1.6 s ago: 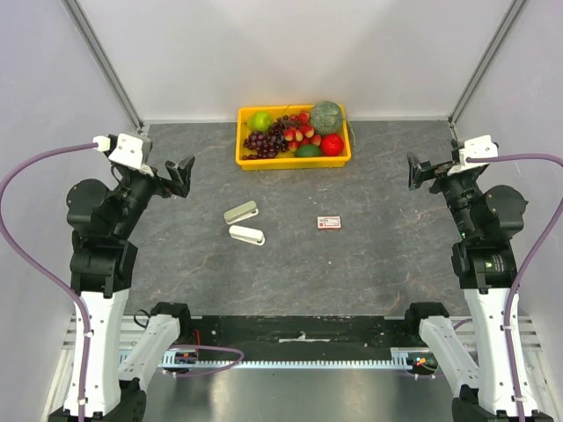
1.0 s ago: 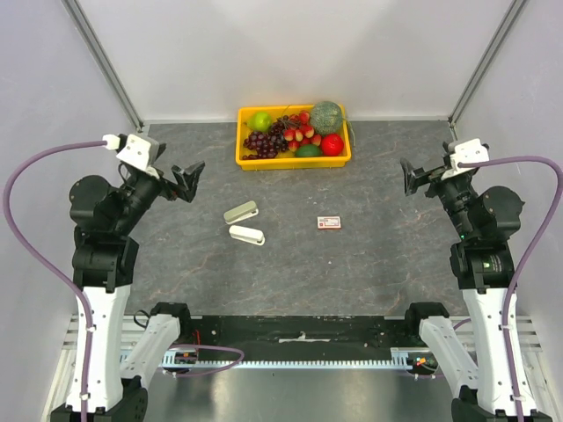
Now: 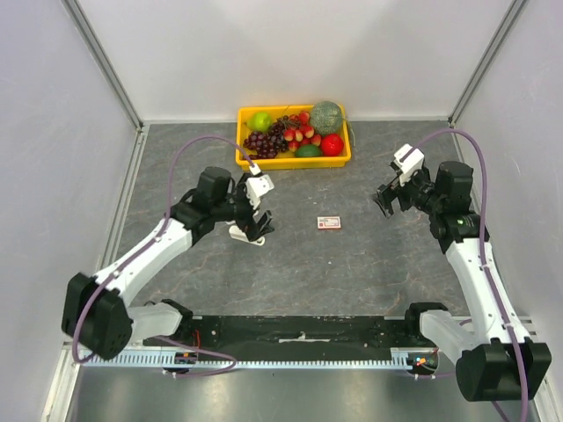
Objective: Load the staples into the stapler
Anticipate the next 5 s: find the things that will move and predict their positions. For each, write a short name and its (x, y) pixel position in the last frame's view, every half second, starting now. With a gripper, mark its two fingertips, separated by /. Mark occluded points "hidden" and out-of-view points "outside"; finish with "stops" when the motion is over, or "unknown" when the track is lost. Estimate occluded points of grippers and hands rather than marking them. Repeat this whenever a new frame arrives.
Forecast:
robot's left gripper: (260, 202)/(274, 227) (283, 209)/(298, 222) (300, 209)/(315, 210) (302, 206)/(316, 203) (304, 207)/(316, 201) (305, 213)/(315, 206) (312, 222)/(317, 219) (321, 220)/(323, 218) stops
robot's right gripper: (372, 195)/(395, 174) (363, 207)/(380, 184) (343, 211)/(343, 185) (332, 224)/(330, 199) (335, 229)/(333, 205) (336, 232)/(334, 213) (335, 228)/(333, 214) stops

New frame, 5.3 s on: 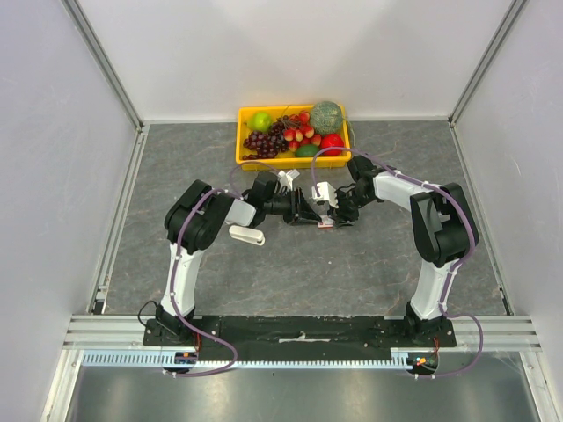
robot's right gripper: (334, 227)/(332, 216) (333, 227)/(332, 216) (334, 227)/(332, 216) (334, 227)/(332, 216) (334, 227)/(332, 215) (340, 229)/(338, 210) (350, 228)/(348, 210) (346, 232)/(343, 214) (344, 227)/(342, 214) stops

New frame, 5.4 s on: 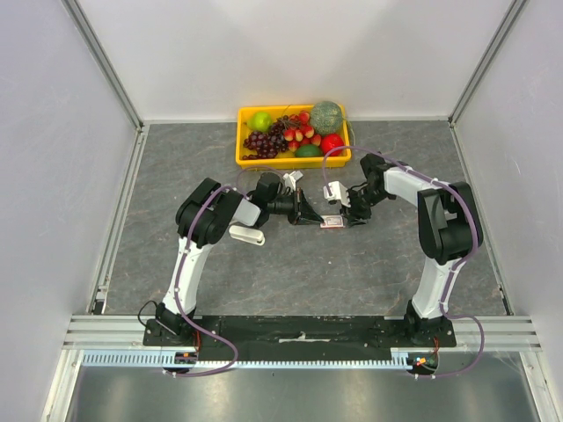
robot's left gripper: (323, 221)/(323, 221) (321, 220)/(321, 220) (320, 219)/(320, 218) (319, 219)/(324, 213) (317, 218)/(326, 209) (307, 213)/(317, 206) (287, 177)/(298, 183) (264, 196)/(268, 220) (258, 229)/(255, 254) (258, 229)/(257, 244) (259, 231)/(258, 241)
robot's right gripper: (347, 226)/(345, 216) (352, 225)/(350, 216) (357, 225)/(355, 216) (358, 228)/(355, 212) (354, 209)/(359, 192) (346, 209)/(355, 196) (341, 213)/(350, 201) stops

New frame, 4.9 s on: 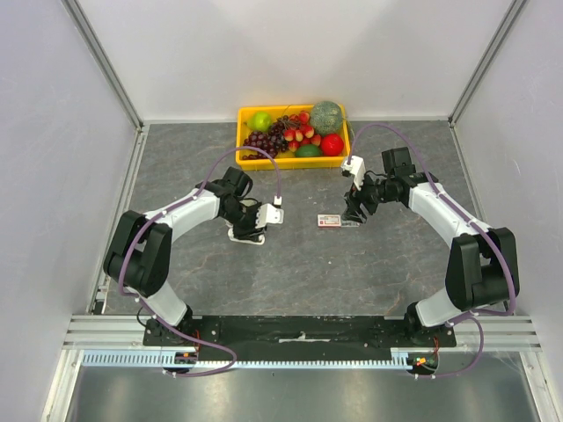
white stapler: (246, 236) (250, 233) (268, 220) (291, 215) (296, 216) (299, 217) (299, 216) (299, 210) (299, 198) (297, 196) (294, 194)
robot's left gripper: (259, 231)/(258, 240) (259, 233)/(258, 241) (280, 208)/(281, 216) (304, 206)/(306, 214) (306, 204)/(308, 212) (311, 208)/(313, 217) (310, 205)/(312, 214) (306, 197)/(309, 206) (288, 173)/(291, 180) (276, 162)/(280, 168) (275, 166)/(278, 171)
robot's right gripper: (342, 217)/(349, 200) (341, 219)/(347, 202) (328, 225)/(329, 200) (311, 218)/(312, 194) (311, 231)/(308, 206) (308, 224)/(306, 203) (307, 220)/(306, 212) (310, 218)/(309, 209) (317, 209)/(317, 201) (318, 200)/(318, 192) (319, 198)/(320, 185)

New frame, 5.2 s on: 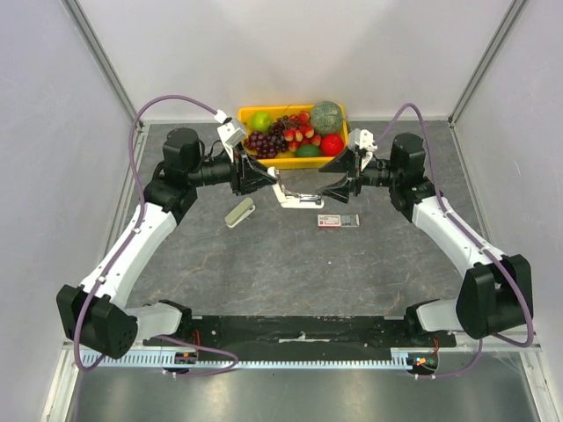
white stapler: (293, 193) (285, 230) (288, 237) (290, 237) (293, 240) (296, 237) (296, 233) (296, 233) (301, 223) (328, 189) (339, 188)
robot's left gripper: (273, 172)/(276, 179) (269, 214)/(273, 220) (271, 222)/(274, 229) (273, 222)/(276, 229) (276, 222)/(278, 229) (280, 218)/(281, 226) (280, 217)/(281, 225) (280, 217)/(281, 224) (275, 202)/(282, 228) (251, 177)/(266, 201) (239, 192)/(254, 214)
robot's right gripper: (316, 192)/(319, 171) (320, 212)/(323, 191) (321, 220)/(324, 199) (325, 220)/(328, 200) (327, 222)/(330, 201) (315, 234)/(315, 214) (309, 246)/(309, 231) (308, 239)/(308, 237) (311, 234)/(311, 234) (338, 198)/(338, 198) (352, 194)/(352, 194)

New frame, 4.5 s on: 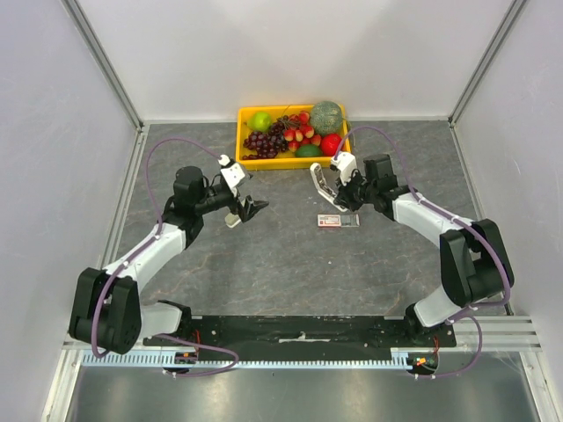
white stapler: (327, 189) (338, 188) (345, 189) stops
olive green stapler: (240, 213) (240, 213) (240, 213) (240, 213) (240, 213) (243, 210) (272, 215) (291, 227) (301, 231) (299, 226) (297, 207)
robot's left gripper: (253, 177)/(267, 201) (240, 192)/(255, 214) (238, 197)/(252, 219) (235, 197)/(249, 218) (233, 190)/(248, 211) (241, 201)/(244, 204) (262, 199)/(265, 205) (298, 224)/(298, 232) (306, 225)/(307, 233) (304, 219)/(306, 227) (288, 187)/(291, 193)
robot's right gripper: (337, 199)/(337, 199) (352, 194)/(352, 194) (355, 201)/(355, 201) (351, 203)/(358, 198) (346, 192)/(357, 183) (347, 187)/(357, 178) (324, 211)/(329, 194) (313, 239)/(312, 217) (309, 244)/(307, 225) (306, 234)/(306, 227) (310, 218)/(311, 210)

